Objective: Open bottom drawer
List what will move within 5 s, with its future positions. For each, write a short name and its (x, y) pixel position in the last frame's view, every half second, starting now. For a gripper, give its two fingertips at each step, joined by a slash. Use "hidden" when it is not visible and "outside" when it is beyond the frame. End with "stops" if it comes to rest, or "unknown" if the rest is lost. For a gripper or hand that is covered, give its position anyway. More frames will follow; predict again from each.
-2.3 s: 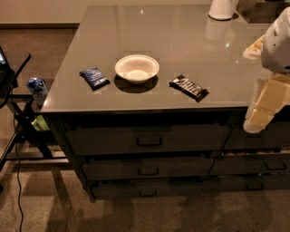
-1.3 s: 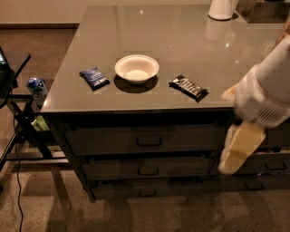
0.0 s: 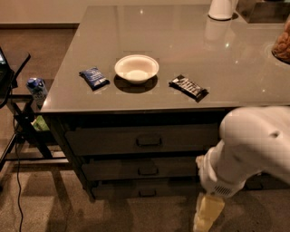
white robot gripper with yellow fingers: (199, 230)/(198, 160) (196, 230)/(196, 171) (192, 230)/(193, 181) (189, 230)/(192, 185) (187, 230)/(191, 190) (185, 230)/(190, 190) (180, 230)/(187, 186) (180, 230)/(186, 186) (182, 230)/(188, 189) (182, 230)/(191, 191) (179, 230)/(189, 190)

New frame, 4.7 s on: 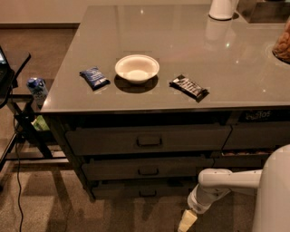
white robot gripper with yellow fingers: (181, 230)/(190, 191) (179, 229)/(188, 190) (176, 228)/(186, 189) (173, 222)/(184, 185) (171, 216)/(181, 181) (168, 215)/(179, 181) (165, 213)/(178, 180) (164, 210)/(177, 178) (164, 208)/(175, 175) (163, 210)/(175, 177) (165, 213)/(176, 180)

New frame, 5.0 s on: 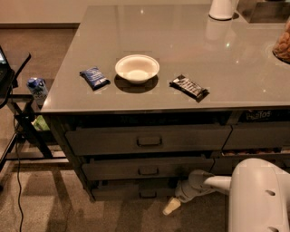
dark gray drawer with black handle: (145, 174) (146, 178) (146, 181) (146, 181) (146, 181) (146, 181) (146, 181) (146, 182) (146, 183) (146, 186) (147, 190)
white robot gripper with yellow fingers: (165, 213)/(176, 180) (167, 217)/(179, 184) (169, 221)/(181, 188) (167, 216)/(179, 184) (166, 211)/(179, 179) (165, 213)/(177, 180) (164, 215)/(176, 182) (166, 218)/(177, 185) (168, 221)/(179, 189) (171, 226)/(182, 193) (176, 230)/(187, 198)

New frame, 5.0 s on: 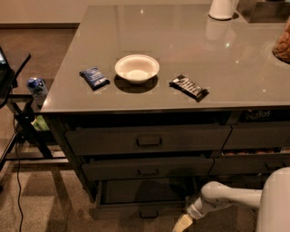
dark gray drawer with black handle: (147, 190) (147, 190) (147, 190) (147, 191) (147, 193) (147, 198) (147, 202) (147, 202) (147, 203) (148, 207) (149, 214)
white robot gripper with yellow fingers: (176, 230)/(187, 198) (170, 227)/(181, 194) (167, 225)/(178, 193) (168, 228)/(177, 196) (170, 230)/(179, 200) (175, 230)/(184, 203) (180, 230)/(188, 207) (180, 230)/(186, 208) (181, 230)/(187, 211) (186, 230)/(191, 217) (195, 230)/(200, 227)

